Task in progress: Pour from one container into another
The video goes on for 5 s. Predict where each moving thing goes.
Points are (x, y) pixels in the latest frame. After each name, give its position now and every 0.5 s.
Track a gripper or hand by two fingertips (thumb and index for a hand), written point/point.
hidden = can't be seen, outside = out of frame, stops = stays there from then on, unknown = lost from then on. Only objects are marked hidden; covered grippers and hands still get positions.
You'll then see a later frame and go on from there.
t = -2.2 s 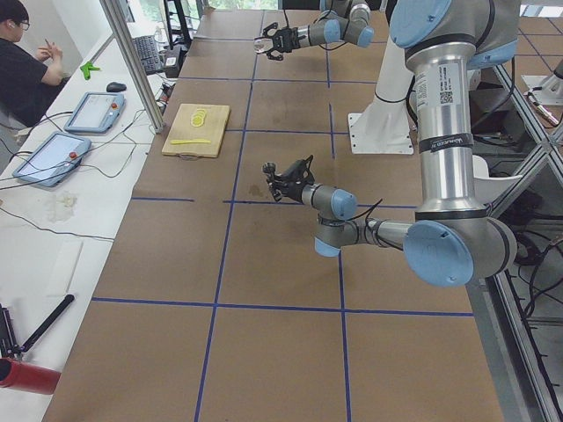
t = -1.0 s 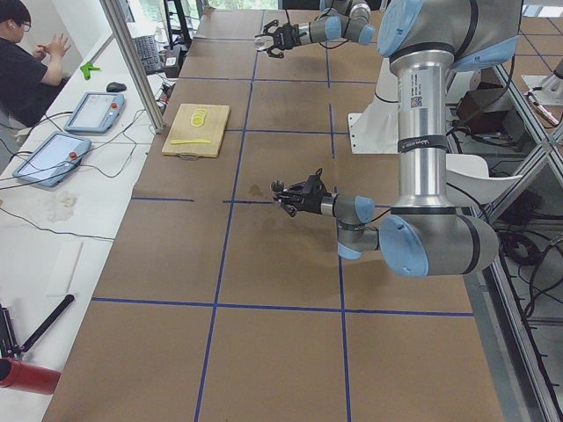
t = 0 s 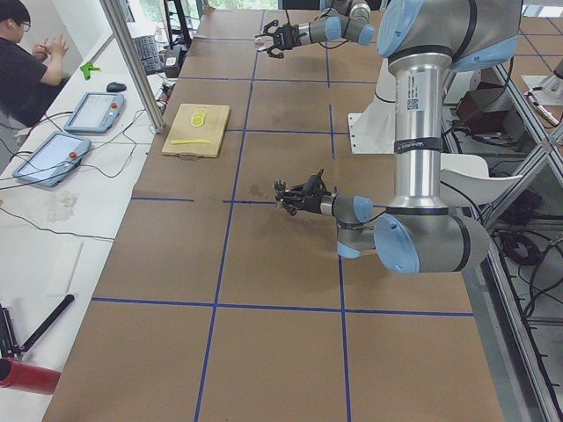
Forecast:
hand on the left: (37, 46)/(46, 40) (39, 45)/(46, 40) (35, 43)/(42, 38) (40, 53)/(45, 49) (47, 63)/(54, 63) (50, 71)/(62, 75) (47, 77)/(55, 80) stops
hand on the right: (46, 46)/(54, 38) (46, 43)/(51, 33) (48, 46)/(57, 40) (45, 47)/(51, 41) (29, 35)/(33, 27) (11, 21)/(14, 13) (8, 28)/(5, 20) (5, 30)/(4, 21) (2, 33)/(2, 21) (4, 31)/(5, 19) (9, 26)/(9, 16)

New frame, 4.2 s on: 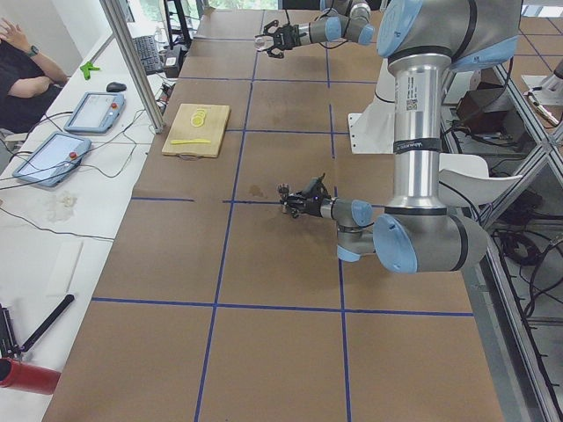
hand on the right: (1, 34)/(2, 21) (6, 29)/(7, 18) (12, 24)/(11, 14) (17, 19)/(16, 11) (18, 21)/(17, 13) (18, 22)/(17, 14) (13, 28)/(12, 20) (7, 36)/(6, 29) (4, 42)/(2, 34) stops
robot's left gripper: (281, 201)/(284, 197) (281, 202)/(284, 198) (279, 205)/(286, 195) (279, 206)/(291, 190) (275, 197)/(287, 180) (273, 193)/(285, 175) (265, 188)/(280, 173) (238, 200)/(257, 186) (207, 211)/(227, 199) (193, 225)/(213, 211) (191, 263)/(209, 245)

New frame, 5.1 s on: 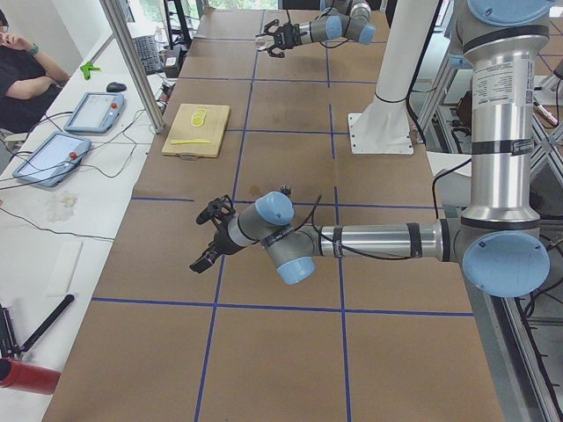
small clear glass cup: (261, 42) (261, 43) (261, 43) (262, 44) (264, 45) (266, 47) (270, 51) (275, 56) (279, 60) (283, 64) (287, 68)
robot's left gripper: (193, 268)/(210, 248) (218, 302)/(230, 275) (228, 323)/(239, 292) (234, 320)/(244, 288) (232, 318)/(242, 286) (232, 318)/(242, 286) (231, 316)/(241, 285) stops
robot's right gripper: (256, 49)/(254, 37) (256, 49)/(254, 37) (256, 49)/(254, 37) (257, 51)/(255, 38) (259, 52)/(257, 40) (262, 52)/(261, 41) (265, 56)/(264, 46) (270, 63)/(270, 55) (274, 65)/(274, 58) (278, 69)/(278, 63) (282, 73)/(282, 67)

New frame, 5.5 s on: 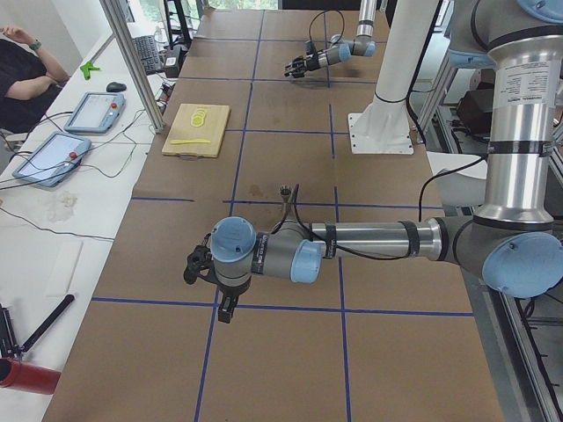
robot's right gripper: (283, 75)/(284, 69) (284, 77)/(284, 71) (285, 78)/(285, 72) (286, 79)/(286, 70) (286, 77)/(286, 66) (285, 61)/(286, 51) (283, 60)/(283, 50) (271, 51)/(271, 40) (274, 29)/(272, 19) (287, 8)/(286, 0) (297, 7)/outside

